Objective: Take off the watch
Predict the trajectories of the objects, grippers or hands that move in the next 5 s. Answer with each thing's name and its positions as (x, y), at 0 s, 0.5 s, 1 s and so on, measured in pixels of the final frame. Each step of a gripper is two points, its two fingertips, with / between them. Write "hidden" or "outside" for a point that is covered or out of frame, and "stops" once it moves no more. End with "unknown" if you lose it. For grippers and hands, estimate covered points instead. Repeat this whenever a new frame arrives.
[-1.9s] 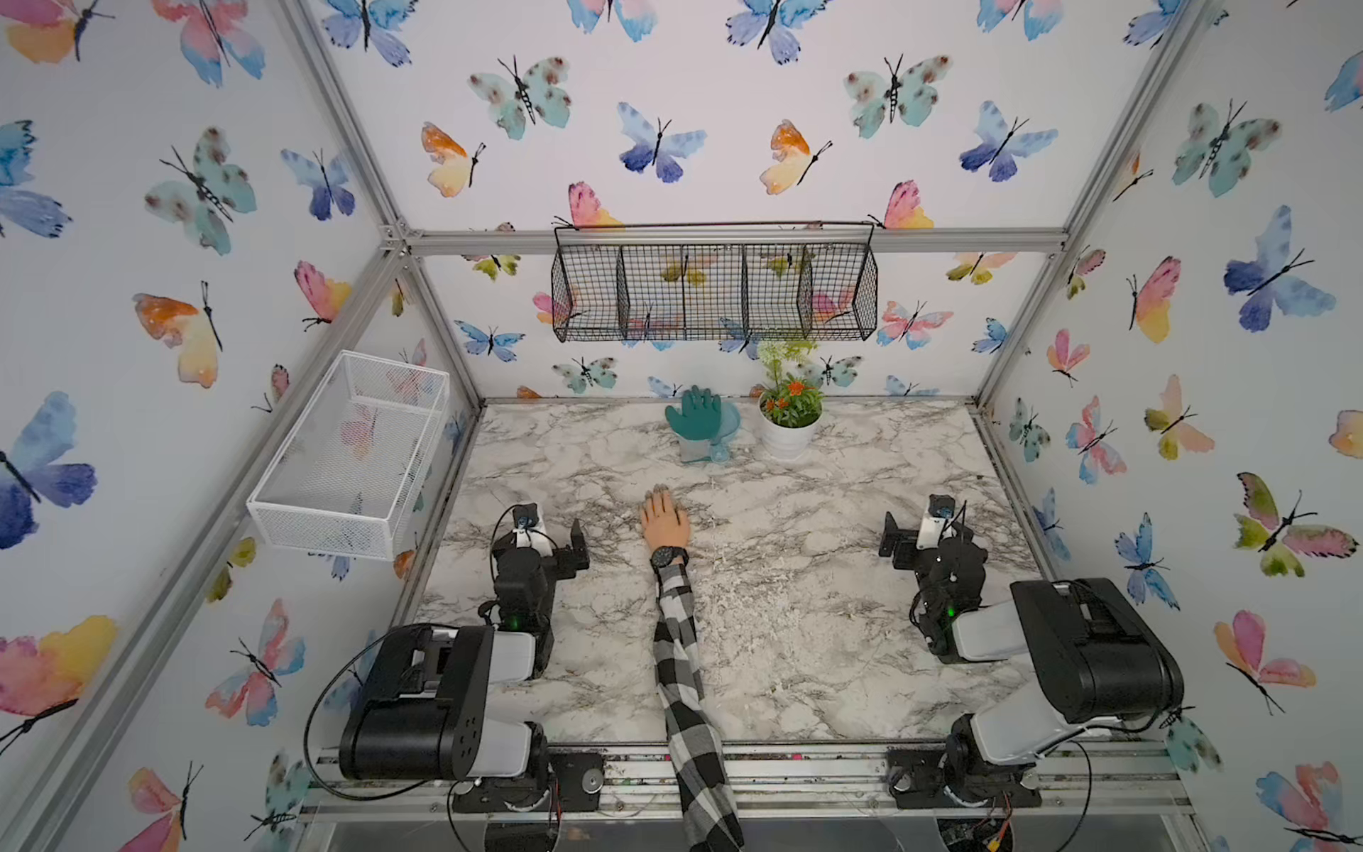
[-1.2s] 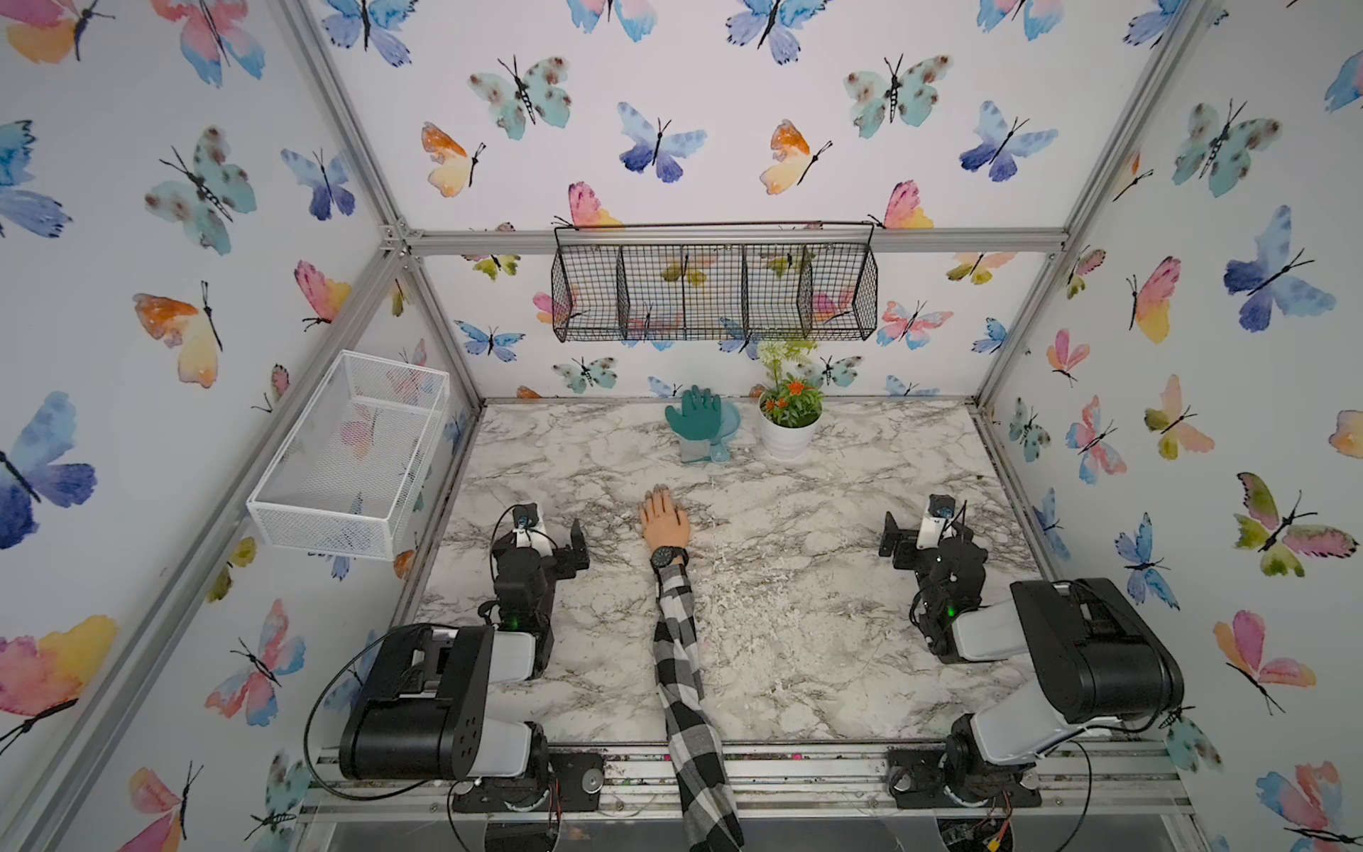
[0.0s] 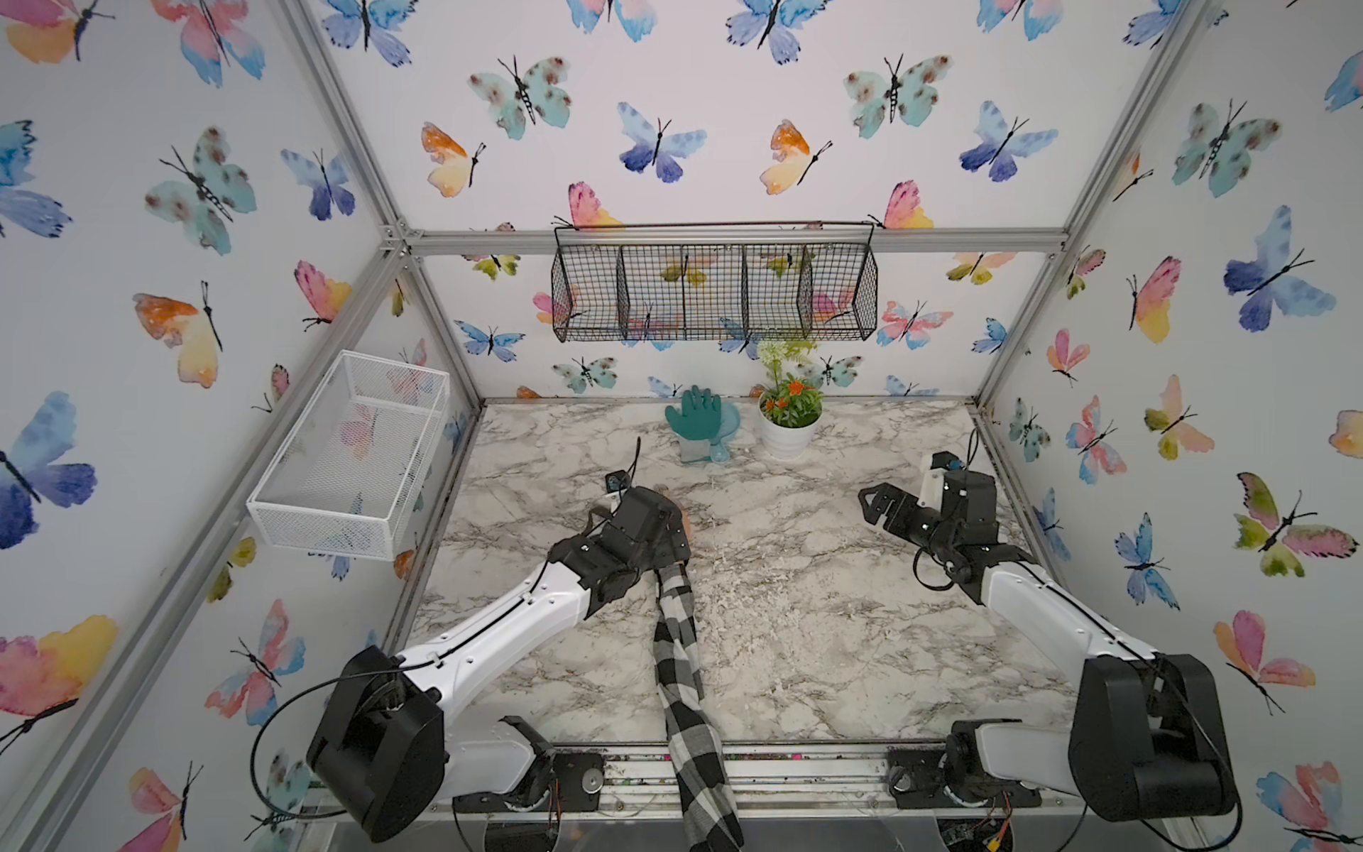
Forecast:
black wristwatch: (669, 558) hidden hidden hidden hidden hidden hidden hidden hidden (782, 556) (794, 549)
mannequin arm with checkered sleeve: (681, 669) (681, 669) (681, 669) (681, 669) (679, 669) (685, 667) (705, 662) (720, 660) (727, 660) (745, 662) (772, 661)
robot's left gripper: (622, 545)/(677, 531) (649, 573)/(703, 556) (639, 587)/(691, 570) (647, 596)/(692, 586) (663, 588)/(688, 583) (679, 589)/(704, 587) (714, 574)/(740, 572) (740, 579)/(766, 578) (742, 578)/(772, 576) (719, 564)/(771, 555) (636, 545)/(680, 519)
robot's right gripper: (861, 492)/(899, 509) (839, 506)/(873, 526) (830, 506)/(863, 525) (804, 502)/(837, 519) (792, 507)/(827, 523) (776, 499)/(801, 516) (756, 510)/(772, 528) (752, 513)/(764, 527) (758, 518)/(763, 524) (779, 520)/(788, 526) (795, 511)/(808, 513)

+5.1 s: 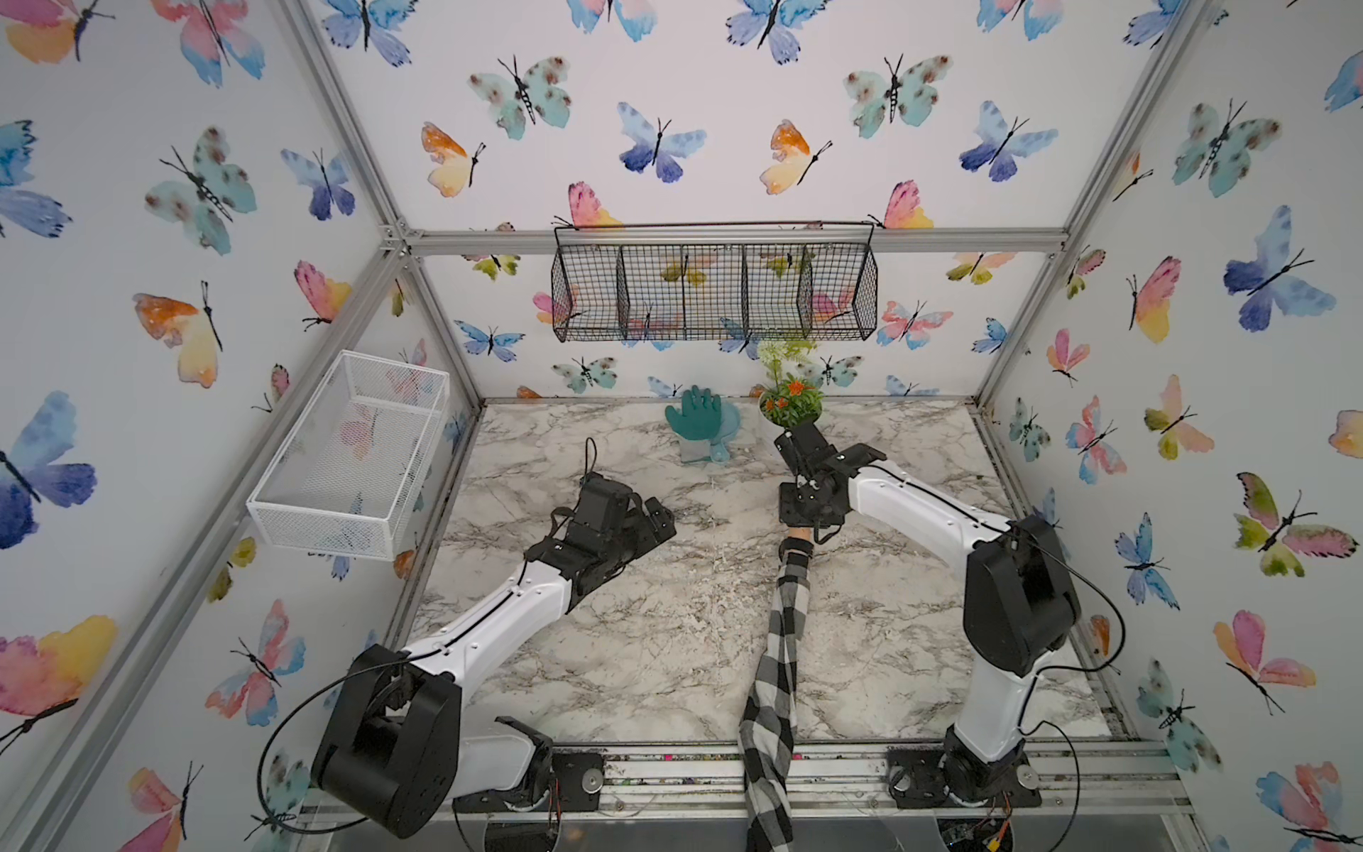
black wristwatch: (797, 547) (777, 575) stops
robot's left gripper: (629, 543)/(672, 516) (620, 547)/(663, 520) (607, 545)/(649, 516) (615, 551)/(658, 524) (696, 532)/(739, 516) (715, 539)/(760, 527) stops
robot's right gripper: (790, 514)/(802, 514) (763, 544)/(784, 539) (715, 553)/(748, 546) (725, 555)/(765, 549) (759, 553)/(799, 552) (756, 563)/(794, 562) (750, 560)/(784, 558) (749, 572)/(777, 568) (759, 568)/(776, 566) (773, 565)/(790, 567) (761, 546)/(789, 546)

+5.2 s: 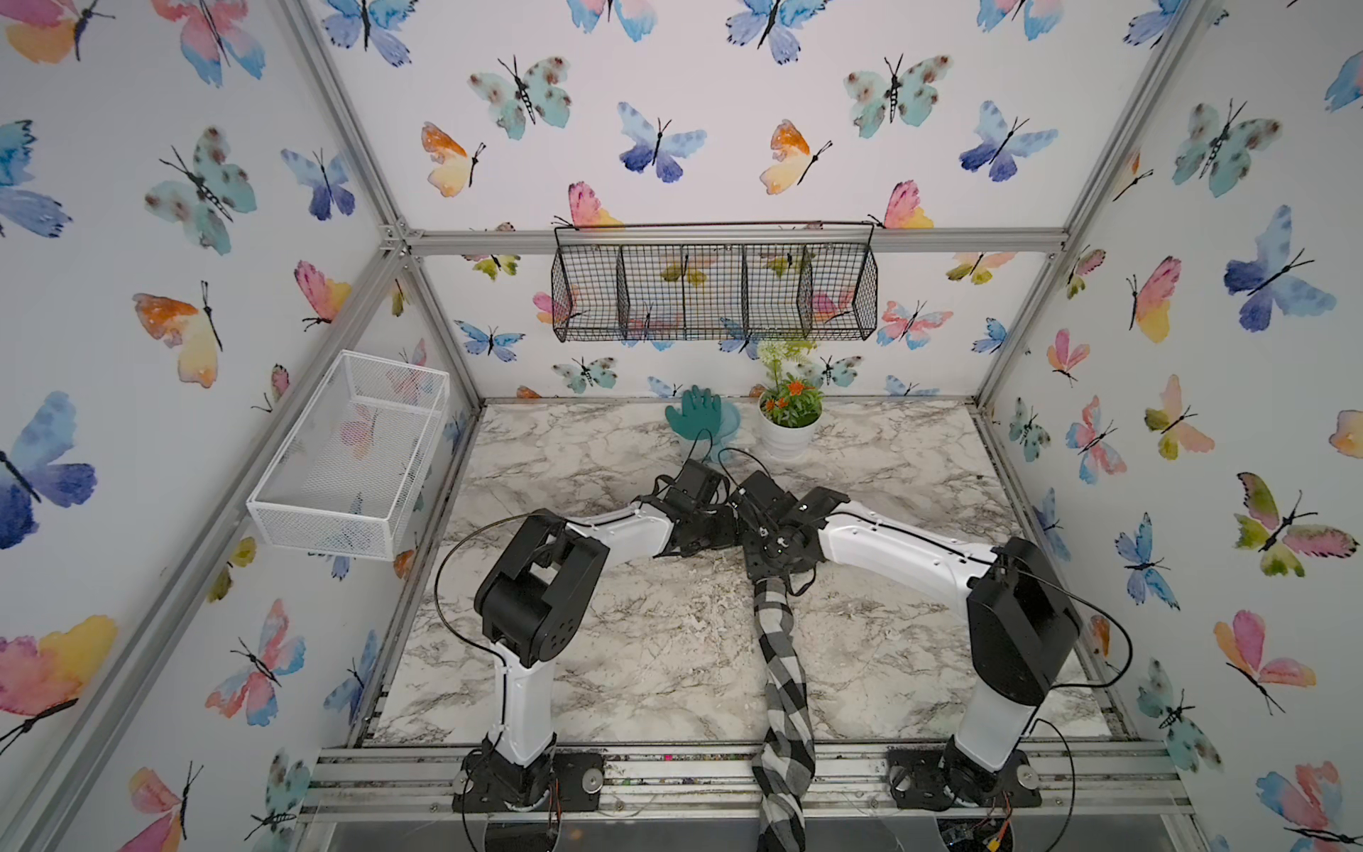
robot's right gripper: (751, 561)/(779, 558) (752, 570)/(776, 565) (748, 568)/(774, 563) (748, 566)/(772, 561) (752, 576)/(790, 571) (746, 571)/(781, 568) (757, 568)/(775, 566) (766, 562)/(771, 562) (780, 562)/(785, 562) (785, 560)/(819, 565) (753, 556)/(794, 551)

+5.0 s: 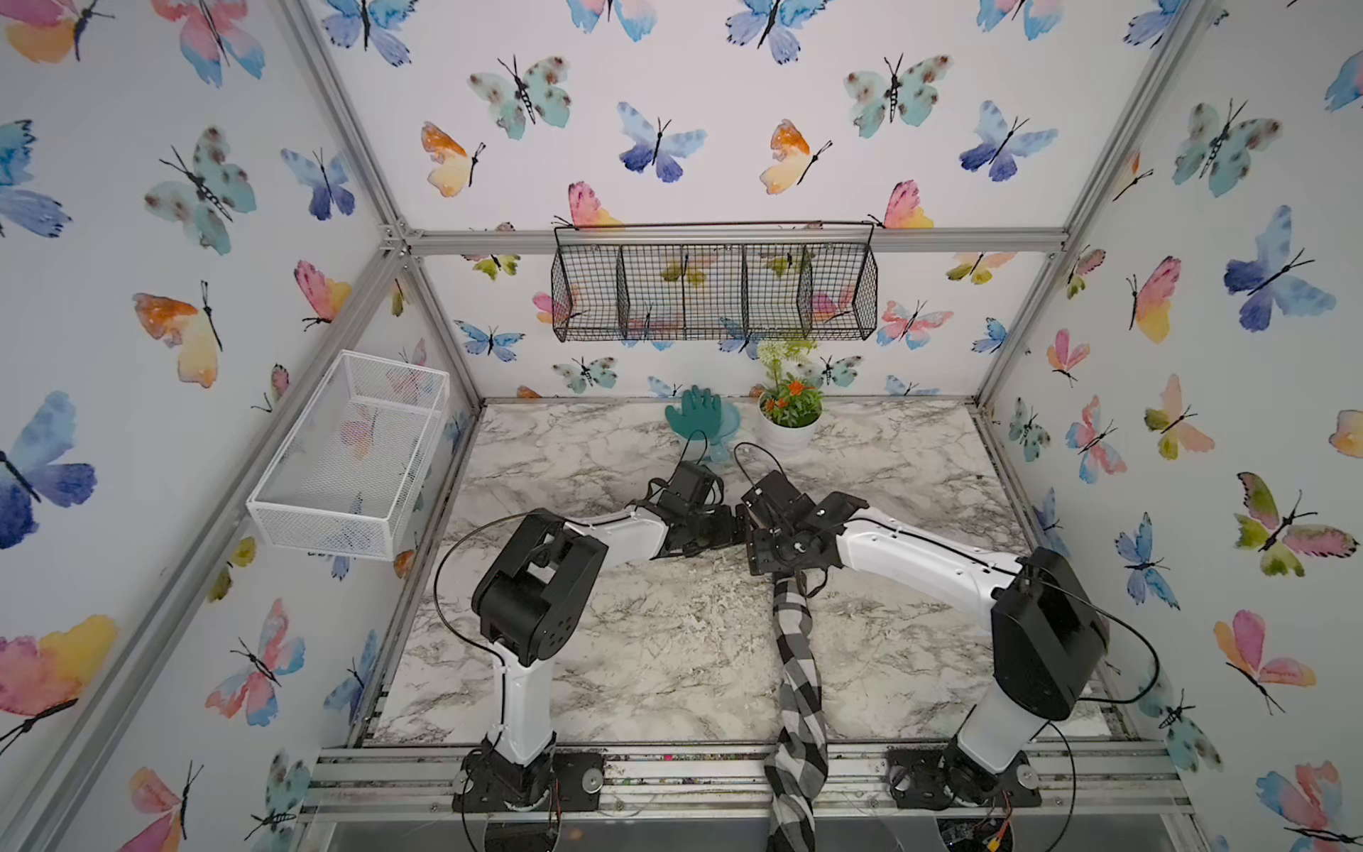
robot's left gripper: (714, 542)/(755, 530) (688, 538)/(727, 522) (688, 539)/(728, 523) (694, 545)/(734, 530) (704, 558)/(745, 544) (730, 584)/(770, 573) (752, 588)/(792, 578) (758, 586)/(797, 577) stops
robot's right gripper: (753, 555)/(794, 551) (755, 571)/(792, 556) (775, 562)/(790, 556) (782, 562)/(800, 556) (795, 566)/(796, 566) (801, 569)/(802, 569) (801, 570)/(802, 570) (802, 567)/(802, 567) (804, 568)/(805, 568) (814, 570)/(815, 570) (815, 580)/(816, 580)

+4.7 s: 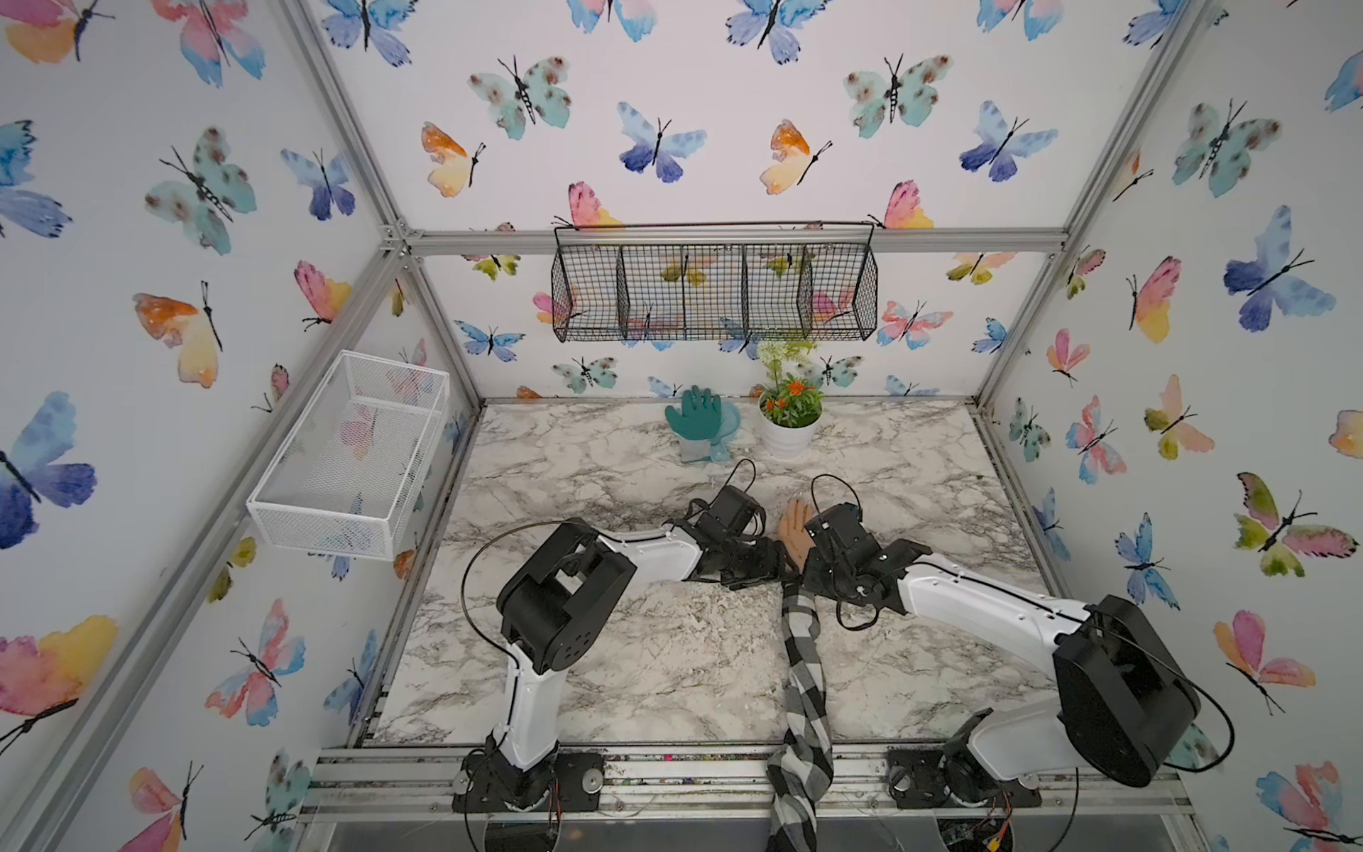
robot's left gripper: (762, 580)/(793, 573) (763, 581)/(794, 574) (752, 581)/(792, 575) (747, 578)/(790, 575) (756, 574)/(799, 571) (748, 578)/(792, 576) (727, 572)/(771, 568) (705, 577)/(750, 573) (709, 551)/(753, 544) (712, 554)/(752, 547) (703, 577)/(742, 567)
robot's right gripper: (816, 574)/(817, 574) (812, 581)/(813, 581) (799, 578)/(799, 578) (794, 577)/(794, 578) (793, 577)/(794, 578) (794, 578)/(794, 579) (790, 578)/(790, 578) (790, 579)/(791, 580) (776, 555)/(800, 567) (775, 562)/(800, 579) (767, 565)/(786, 581)

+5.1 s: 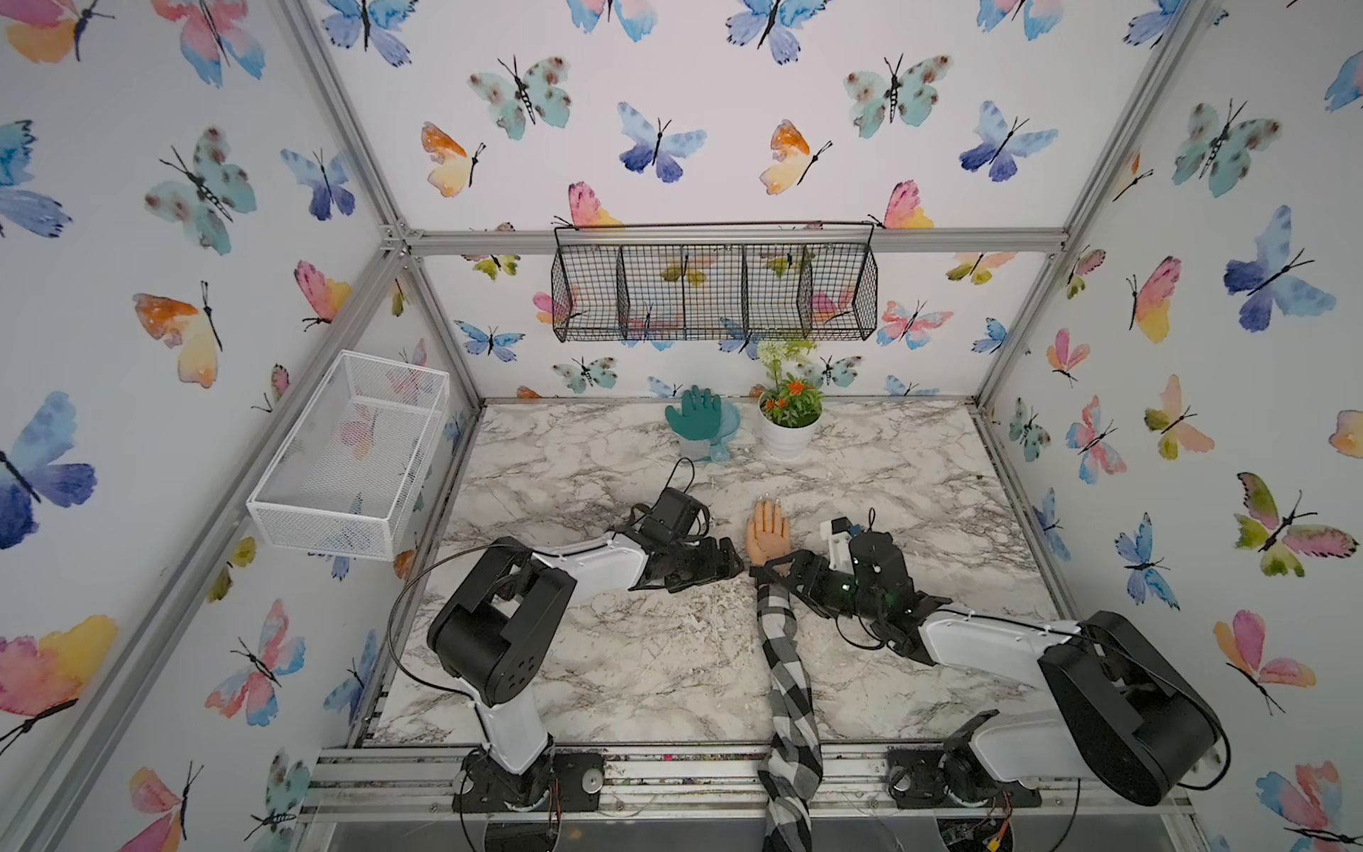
robot's right gripper: (765, 565)/(784, 581) (759, 561)/(778, 577) (753, 550)/(766, 566) (748, 534)/(763, 549) (794, 548)/(821, 547) (777, 592)/(801, 582) (772, 591)/(794, 581) (775, 580)/(791, 574) stops

